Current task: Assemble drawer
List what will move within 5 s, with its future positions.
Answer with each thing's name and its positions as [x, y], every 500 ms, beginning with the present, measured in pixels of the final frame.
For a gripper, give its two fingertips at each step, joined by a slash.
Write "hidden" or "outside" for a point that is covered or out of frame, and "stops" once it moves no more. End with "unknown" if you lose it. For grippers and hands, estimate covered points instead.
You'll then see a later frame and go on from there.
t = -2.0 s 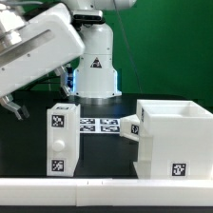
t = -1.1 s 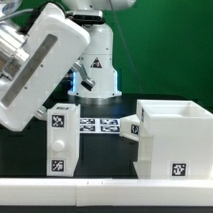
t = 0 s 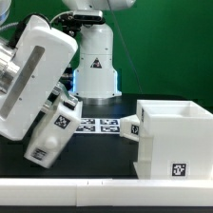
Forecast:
white drawer with knob: [54, 130] [49, 123] [61, 119] [62, 118] [63, 117] [63, 117] [56, 121] [49, 125] [51, 139] [42, 147] [40, 152]
gripper: [71, 112]/[73, 109] [67, 109]/[68, 108] [75, 116]/[75, 115] [69, 114]/[70, 114] [73, 118]/[73, 118] [73, 119]/[73, 119] [68, 124]/[69, 124] [44, 131]/[44, 131] [52, 140]/[53, 140] [41, 154]/[41, 155] [37, 155]/[37, 156]

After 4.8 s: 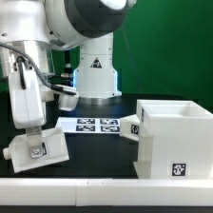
white drawer with knob: [39, 150] [43, 154] [45, 157] [45, 157] [45, 157] [45, 157] [45, 157] [45, 157] [45, 157] [38, 159] [38, 159]
gripper: [37, 155]/[37, 156] [40, 150]/[42, 153] [47, 126]/[70, 124] [37, 128]/[74, 124] [33, 130]/[74, 124] [42, 136]/[74, 129] [40, 136]/[63, 128] [52, 135]/[55, 125] [31, 135]/[31, 123] [22, 142]/[20, 129] [22, 142]/[20, 129]

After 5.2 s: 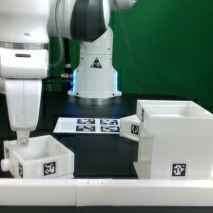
white drawer with knob: [38, 159] [38, 159] [38, 159] [41, 156] [54, 154] [81, 154] [81, 149] [99, 151] [119, 159] [124, 163] [124, 163]
gripper: [22, 142]/[20, 129] [23, 151]/[20, 136] [26, 156]/[23, 142] [25, 150]/[24, 148] [52, 145]/[52, 144] [79, 144]/[79, 143] [75, 143]/[75, 142] [95, 145]/[95, 144] [116, 152]/[116, 151] [123, 157]/[123, 156] [122, 157]/[122, 156]

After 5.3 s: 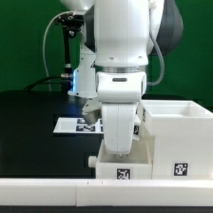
white drawer with knob: [124, 163] [120, 157] [115, 157] [113, 158] [110, 160] [109, 162] [109, 162] [111, 161] [120, 158] [124, 159] [124, 160]
gripper: [121, 157]/[121, 156] [113, 150]/[113, 150] [119, 152]/[119, 151] [119, 152]/[119, 151] [105, 158]/[108, 148] [100, 162]/[104, 148] [101, 159]/[103, 151] [102, 155]/[102, 154] [109, 152]/[109, 151] [113, 153]/[113, 152] [112, 154]/[112, 154]

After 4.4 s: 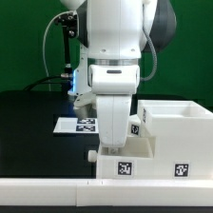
white drawer with knob: [124, 159] [124, 160] [123, 160] [119, 161] [117, 163] [120, 161] [121, 161] [121, 161] [126, 159] [130, 158] [129, 159]
large white drawer housing: [176, 142] [176, 142] [176, 142] [175, 142] [175, 141] [175, 140] [175, 139] [175, 139] [174, 138] stops
gripper: [113, 153]/[113, 152] [111, 154]/[111, 153] [113, 155]/[113, 155] [110, 156]/[110, 155] [106, 154]/[106, 153] [110, 152]/[110, 151] [112, 155]/[112, 154] [109, 155]/[109, 154] [115, 154]/[115, 153] [115, 154]/[115, 153] [119, 149]/[118, 144]

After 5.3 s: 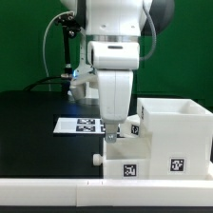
white drawer with knob: [129, 160] [129, 160] [131, 159] [158, 160] [165, 159] stops
gripper: [110, 139]/[108, 129] [71, 162]/[72, 147] [90, 162]/[91, 148] [124, 159]/[124, 145] [131, 161]/[132, 147] [115, 153]/[118, 140] [112, 150]/[117, 138] [112, 150]/[117, 138] [107, 118]/[119, 111] [110, 118]/[125, 112] [136, 108]/[151, 104]

